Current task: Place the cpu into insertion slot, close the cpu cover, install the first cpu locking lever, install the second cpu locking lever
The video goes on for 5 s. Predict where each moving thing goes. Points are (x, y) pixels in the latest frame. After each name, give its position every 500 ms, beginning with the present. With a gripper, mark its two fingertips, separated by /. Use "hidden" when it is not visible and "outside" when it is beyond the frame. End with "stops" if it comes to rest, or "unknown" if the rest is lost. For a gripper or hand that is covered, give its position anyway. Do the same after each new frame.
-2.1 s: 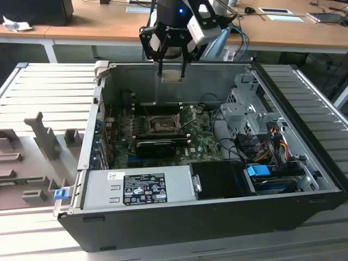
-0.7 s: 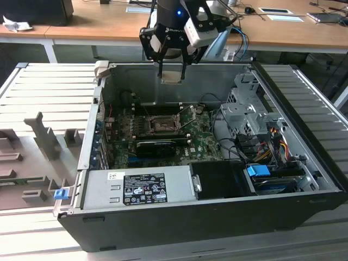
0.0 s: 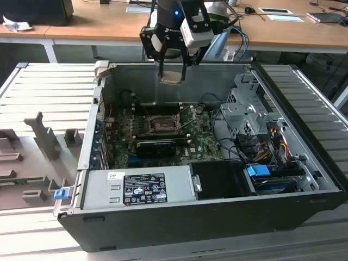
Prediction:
gripper: (183, 82)/(163, 80) (183, 83)/(164, 80) (183, 84)/(165, 80) (184, 84)/(165, 80) (184, 85)/(166, 80) (184, 86)/(167, 80) (184, 86)/(167, 80) (184, 87)/(168, 80) stops

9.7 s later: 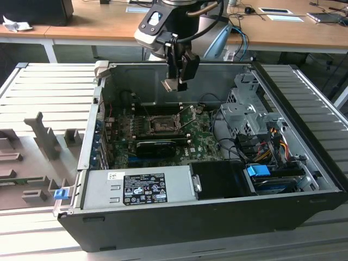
gripper: (182, 95)/(174, 84) (182, 95)/(175, 84) (181, 96)/(175, 84) (181, 97)/(175, 86) (181, 98)/(175, 87) (181, 99)/(175, 87) (181, 99)/(175, 88) (181, 100)/(176, 88) stops

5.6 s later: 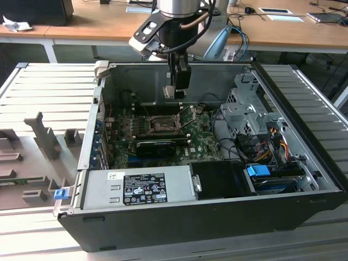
square silver CPU: (173, 92) (173, 93) (173, 93) (173, 94) (173, 95) (173, 95) (173, 96) (173, 97) (173, 98) stops
gripper: (180, 103)/(176, 91) (180, 104)/(176, 92) (180, 104)/(176, 92) (180, 105)/(176, 93) (180, 105)/(176, 93) (180, 106)/(176, 94) (180, 107)/(176, 95) (179, 108)/(176, 96) (179, 110)/(176, 98) stops

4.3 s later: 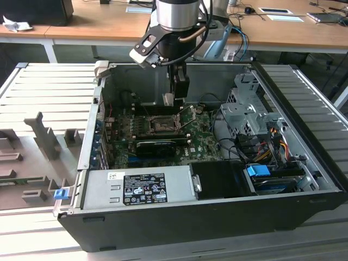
square silver CPU: (173, 99) (173, 100) (172, 101) (172, 101) (172, 102) (172, 102) (172, 104) (172, 106) (171, 108) stops
gripper: (179, 110)/(176, 98) (179, 111)/(175, 99) (179, 112)/(175, 100) (178, 113)/(175, 101) (178, 113)/(175, 101) (178, 113)/(175, 101) (178, 115)/(175, 103) (177, 118)/(174, 106) (177, 119)/(174, 107) stops

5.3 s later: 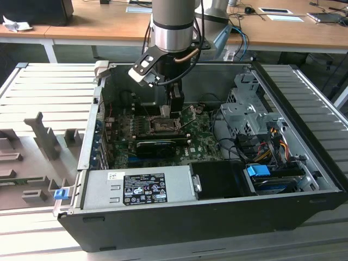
square silver CPU: (170, 111) (169, 112) (167, 113) (166, 114) (165, 114) (164, 115) (164, 116) (164, 117) (164, 119) (164, 121) (163, 122)
gripper: (175, 123)/(172, 111) (174, 124)/(172, 112) (173, 125)/(170, 113) (172, 125)/(169, 113) (171, 125)/(169, 113) (169, 126)/(167, 114) (169, 126)/(167, 115) (169, 129)/(166, 118) (168, 132)/(166, 120) stops

